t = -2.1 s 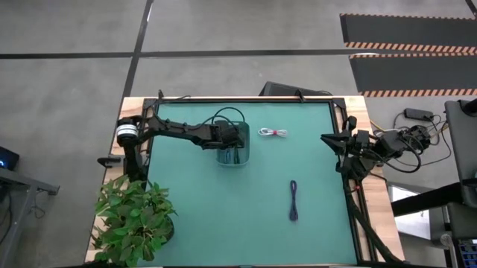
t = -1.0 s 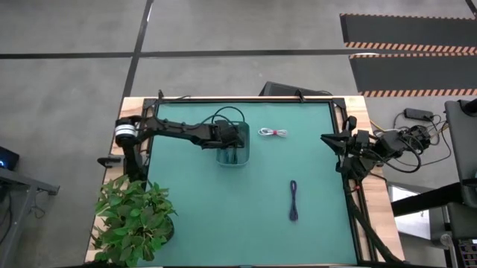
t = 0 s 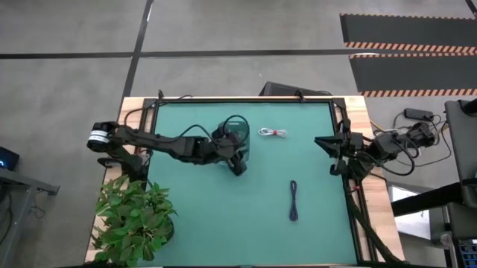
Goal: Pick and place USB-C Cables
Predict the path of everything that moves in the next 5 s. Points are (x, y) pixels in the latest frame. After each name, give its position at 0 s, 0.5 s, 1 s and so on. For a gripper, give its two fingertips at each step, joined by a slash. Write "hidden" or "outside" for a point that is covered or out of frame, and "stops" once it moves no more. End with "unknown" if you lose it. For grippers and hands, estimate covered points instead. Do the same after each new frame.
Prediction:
left gripper: (245, 150)/(241, 156) (249, 148)/(251, 156) (252, 150)/(252, 158) (236, 142)/(238, 150) (231, 137)/(233, 144) stops
right gripper: (315, 138)/(315, 141) (301, 146)/(301, 149) (291, 146)/(290, 149) (289, 138)/(288, 140) (284, 131)/(283, 134) (277, 124)/(276, 127) (277, 124)/(276, 128) (279, 125)/(278, 130) (280, 126)/(279, 133) stops

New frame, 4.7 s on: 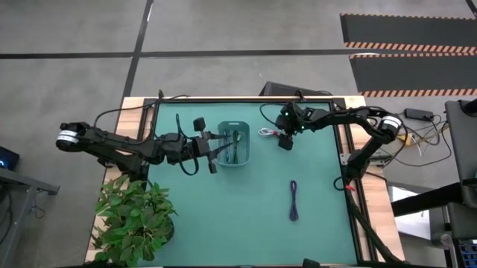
white coiled cable with red tie: (273, 132) (273, 132) (273, 132) (271, 128) (267, 126) (265, 128) (262, 130) (260, 132) stops
left gripper: (230, 136)/(232, 143) (230, 136)/(232, 143) (230, 136)/(232, 143) (230, 136)/(232, 143) (230, 136)/(232, 143) (231, 136)/(233, 144) (233, 137)/(234, 145) (237, 137)/(238, 145) (246, 137)/(250, 145) (251, 135)/(257, 144) (253, 132)/(261, 142)
right gripper: (279, 130)/(279, 136) (279, 130)/(279, 136) (279, 132)/(279, 134) (278, 129)/(277, 131) (274, 127)/(273, 130) (269, 130)/(268, 133) (265, 134)/(264, 136) (262, 135)/(260, 138) stops

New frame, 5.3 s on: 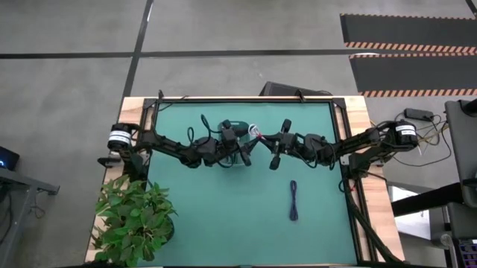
white coiled cable with red tie: (257, 133) (257, 132) (257, 133) (255, 133) (246, 130) (239, 129) (237, 135) (233, 135) (233, 140) (234, 143) (233, 144)
left gripper: (251, 130)/(259, 138) (256, 134)/(259, 136) (256, 134)/(259, 136) (256, 133)/(257, 135) (247, 132)/(247, 134) (240, 132)/(239, 134) (237, 134)/(235, 135) (235, 134)/(232, 134) (234, 138)/(231, 138) (235, 140)/(232, 141) (235, 141)/(232, 141)
right gripper: (259, 135)/(258, 138) (259, 135)/(258, 138) (260, 133)/(257, 139) (263, 132)/(259, 140) (276, 132)/(273, 139) (287, 131)/(284, 139) (290, 134)/(287, 141) (291, 133)/(288, 141) (291, 131)/(288, 138) stops

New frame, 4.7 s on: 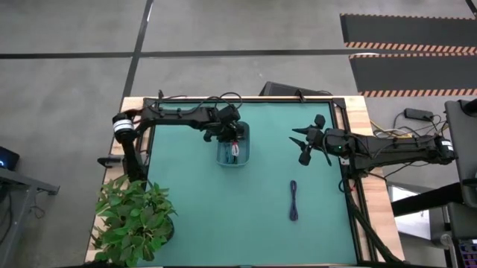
left gripper: (236, 141)/(233, 141) (234, 141)/(231, 141) (234, 142)/(231, 142) (235, 142)/(231, 142) (235, 142)/(231, 142) (236, 142)/(231, 142) (239, 141)/(232, 143) (243, 140)/(237, 144) (249, 144)/(245, 149) (256, 151)/(256, 158) (251, 151)/(251, 158)
right gripper: (291, 130)/(288, 137) (291, 130)/(288, 137) (291, 130)/(288, 137) (291, 130)/(288, 137) (291, 130)/(288, 137) (291, 130)/(288, 137) (291, 130)/(288, 137) (291, 130)/(288, 136) (288, 135)/(285, 142) (283, 151)/(280, 158) (285, 174)/(282, 180)

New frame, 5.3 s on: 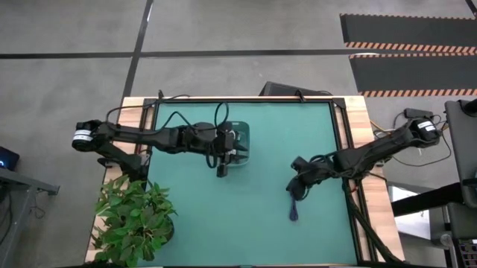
dark purple coiled cable: (294, 200) (294, 200) (294, 200) (294, 200) (294, 201) (294, 200) (293, 195) (286, 183) (281, 173) (274, 167) (272, 165)
right gripper: (289, 184)/(286, 190) (291, 190)/(286, 194) (294, 195)/(288, 199) (296, 198)/(289, 202) (296, 199)/(290, 203) (295, 199)/(292, 201) (293, 194)/(291, 196) (287, 182)/(284, 184) (280, 170)/(278, 172) (273, 165)/(272, 167) (271, 162)/(271, 165)

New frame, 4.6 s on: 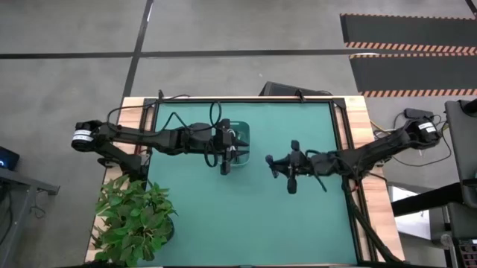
dark purple coiled cable: (272, 166) (271, 164) (276, 162) (281, 161) (282, 160) (283, 159) (283, 159) (282, 158) (282, 159) (276, 155) (263, 147)
left gripper: (250, 144)/(250, 152) (251, 143)/(252, 151) (251, 144)/(251, 152) (252, 146)/(252, 153) (259, 147)/(260, 154) (275, 153)/(274, 160) (280, 155)/(280, 165) (284, 156)/(286, 166) (284, 162)/(285, 165) (277, 157)/(277, 160) (263, 149)/(263, 152)
right gripper: (271, 164)/(271, 167) (271, 161)/(271, 165) (275, 160)/(275, 164) (278, 160)/(278, 163) (279, 159)/(279, 162) (280, 159)/(280, 162) (280, 159)/(280, 162) (280, 157)/(280, 160) (282, 153)/(282, 160) (284, 145)/(283, 154) (286, 143)/(284, 152)

